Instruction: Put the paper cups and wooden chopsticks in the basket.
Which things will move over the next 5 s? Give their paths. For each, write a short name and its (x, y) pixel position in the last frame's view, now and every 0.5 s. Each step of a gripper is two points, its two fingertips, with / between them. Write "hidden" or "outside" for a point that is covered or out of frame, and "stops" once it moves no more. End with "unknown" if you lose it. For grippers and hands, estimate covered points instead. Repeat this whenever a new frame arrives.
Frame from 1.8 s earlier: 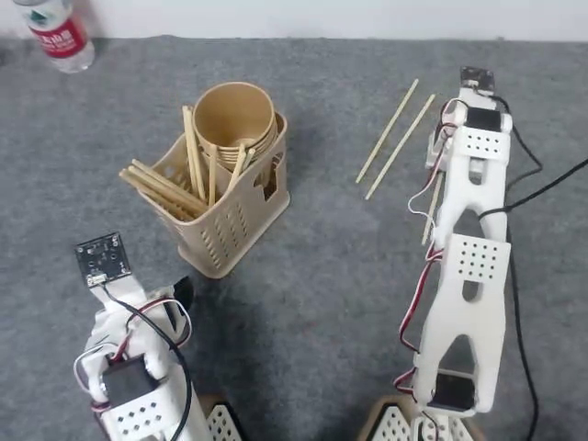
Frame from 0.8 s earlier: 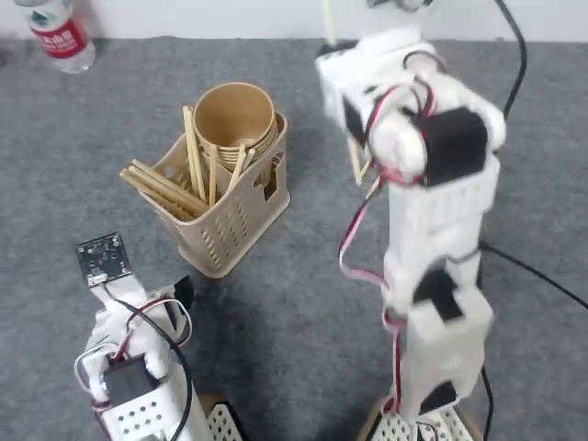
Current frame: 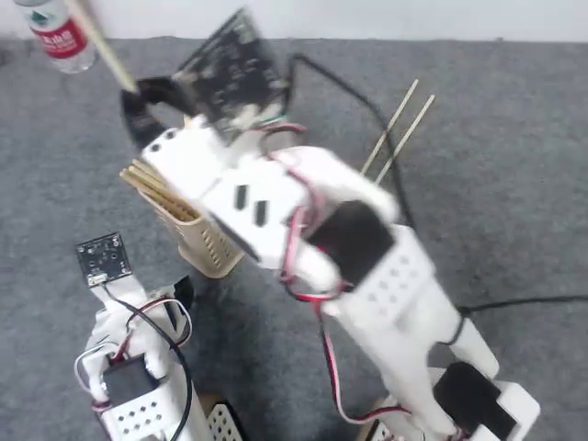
wooden chopstick: (127, 83) (139, 119) (155, 154) (188, 178) (221, 202) stops
right gripper: (124, 89)/(139, 82) (129, 117)/(143, 108) (157, 136)/(172, 127) (283, 118)/(304, 120) (409, 99)/(435, 112) (394, 117)/(420, 129) (379, 134)/(404, 145) (384, 133)/(408, 147) (382, 136)/(406, 146) (374, 137)/(402, 143) (388, 123)/(415, 128)

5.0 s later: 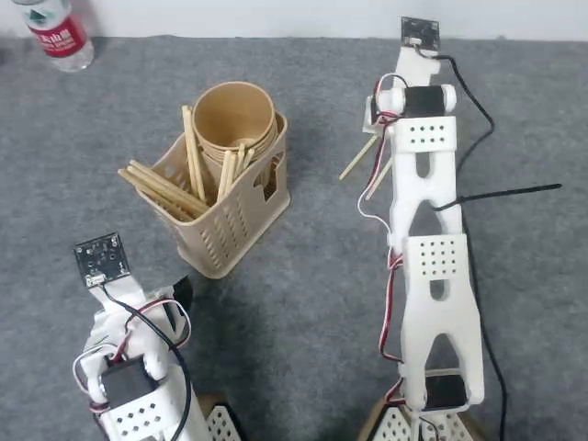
wooden chopstick: (380, 131) (380, 131) (395, 142) (411, 151) (411, 151) (411, 151) (410, 152) (402, 147) (398, 141) stops
wooden chopstick: (400, 147) (400, 147) (407, 154) (419, 164) (419, 164) (419, 164) (414, 162) (408, 143) (400, 84) (311, 115) (223, 145)
right gripper: (388, 123)/(415, 128) (371, 140)/(399, 136) (395, 145)/(419, 141) (413, 142)/(437, 143) (401, 137)/(425, 145) (391, 152)/(414, 164) (405, 154)/(420, 159) (402, 140)/(413, 141) (396, 91)/(405, 91) (314, 132)/(325, 130) (231, 174)/(245, 168)

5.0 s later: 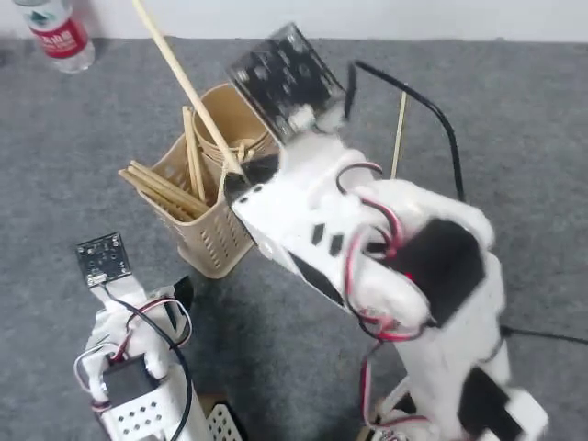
wooden chopstick: (398, 141) (398, 141) (398, 141) (398, 141) (398, 141) hidden (398, 141) (398, 141) (397, 142) (395, 133) (375, 79)
wooden chopstick: (223, 145) (174, 127) (152, 139) (133, 160) (179, 204) stops
right gripper: (231, 174)/(245, 168) (175, 138)/(187, 131) (157, 151)/(169, 142) (134, 164)/(145, 152) (143, 159)/(157, 139) (353, 52)/(372, 44) (406, 119)/(437, 119) (393, 138)/(420, 139) (387, 141)/(408, 141) (391, 131)/(400, 131) (370, 77)/(380, 75)

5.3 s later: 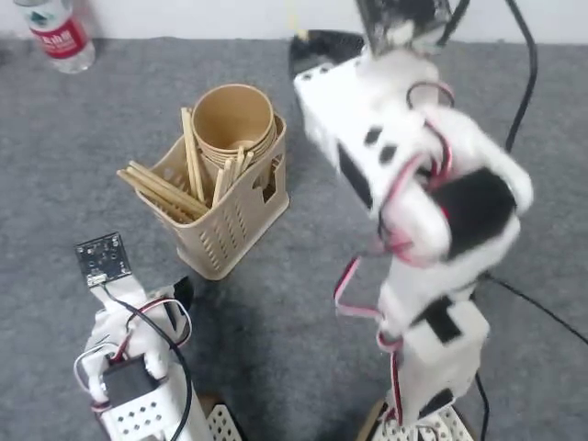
wooden chopstick: (305, 44) (262, 129) (158, 108) (145, 126) (143, 136) (152, 143) (167, 167) (184, 200) stops
right gripper: (295, 36)/(309, 31) (269, 156)/(283, 149) (157, 119)/(170, 111) (145, 137)/(157, 128) (142, 143)/(152, 134) (145, 140)/(156, 128) (182, 130)/(199, 111) (241, 114)/(266, 89) (427, 127)/(455, 118) (448, 219)/(458, 218) (429, 269)/(438, 268)

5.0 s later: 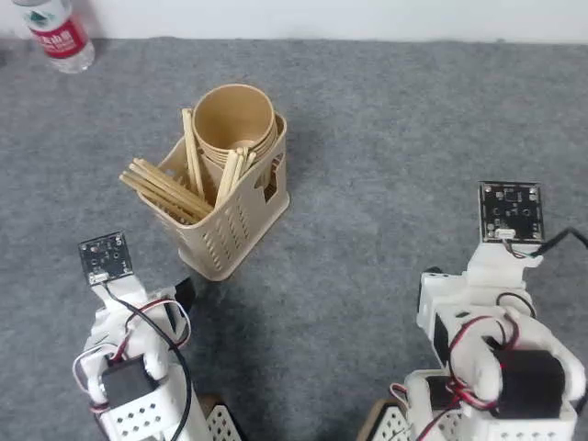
wooden chopstick: (221, 202) (221, 202) (221, 202) (221, 202) (221, 202) (221, 202) (224, 201) (235, 198) (247, 195) (258, 193) (267, 192)
wooden chopstick: (184, 200) (184, 200) (184, 200) (184, 200) (184, 200) (184, 200) (188, 198) (209, 186) (230, 173) (248, 163) (256, 158)
wooden chopstick: (179, 204) (179, 204) (179, 204) (179, 204) (179, 204) (179, 204) (183, 201) (205, 189) (226, 176) (244, 165) (253, 161)
beige plastic basket: (220, 195) (220, 195) (220, 195) (220, 195) (220, 195) (220, 195) (225, 194) (246, 191) (266, 187) (285, 184) (294, 183)
stack of brown paper cups: (236, 129) (236, 129) (236, 129) (236, 129) (236, 129) (236, 129) (241, 132) (266, 147) (291, 162) (313, 174) (324, 169)
left gripper: (131, 296)/(189, 277) (99, 244)/(171, 239) (73, 278)/(169, 268) (50, 251)/(145, 220) (89, 241)/(163, 219) (127, 232)/(181, 218) (162, 221)/(197, 214) (182, 203)/(208, 198) (201, 185)/(219, 183) (219, 171)/(230, 171) (227, 170)/(238, 171)
right gripper: (429, 269)/(438, 268) (422, 266)/(429, 266) (418, 262)/(425, 262) (411, 265)/(418, 265) (410, 266)/(417, 266) stops

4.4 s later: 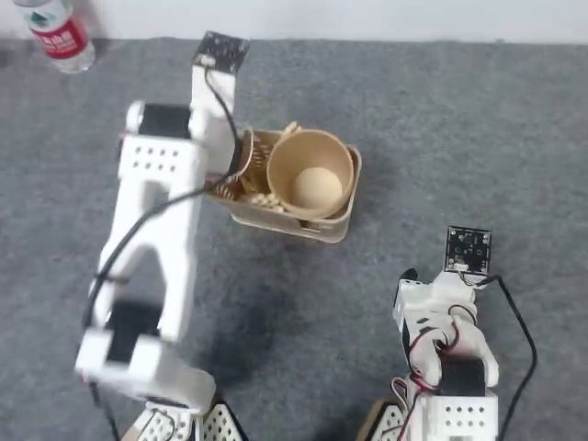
wooden chopstick: (256, 193) (265, 192) (273, 191) (278, 181) (273, 186) (251, 218) (274, 193) (278, 181) (274, 179) stops
wooden chopstick: (246, 164) (255, 159) (263, 155) (270, 145) (262, 149) (250, 172) (281, 150) (289, 145) (281, 141) (287, 142) (283, 138)
wooden chopstick: (243, 165) (251, 161) (260, 157) (266, 149) (256, 152) (246, 175) (277, 151) (284, 144) (277, 141) (283, 142) (279, 138)
beige plastic basket: (283, 185) (292, 183) (301, 182) (308, 176) (301, 178) (281, 209) (304, 199) (311, 195) (305, 190) (309, 186) (308, 181)
stack of brown paper cups: (311, 175) (321, 170) (332, 165) (342, 152) (330, 155) (291, 219) (326, 193) (337, 182) (328, 175) (337, 173) (336, 157)
left gripper: (217, 171)/(228, 171) (225, 170)/(237, 171) (234, 169)/(246, 171) (243, 163)/(258, 166) (230, 168)/(245, 172) (216, 172)/(229, 180) (248, 152)/(261, 158) (256, 148)/(271, 154) (249, 147)/(264, 152) (254, 150)/(269, 155) (249, 153)/(264, 158)
right gripper: (408, 270)/(415, 270) (408, 270)/(415, 270) (408, 270)/(415, 270) (408, 270)/(415, 270) (408, 270)/(415, 270) (408, 270)/(415, 270) (408, 270)/(415, 270) (401, 255)/(408, 255) (349, 268)/(357, 265) (330, 255)/(337, 251) (358, 220)/(366, 217)

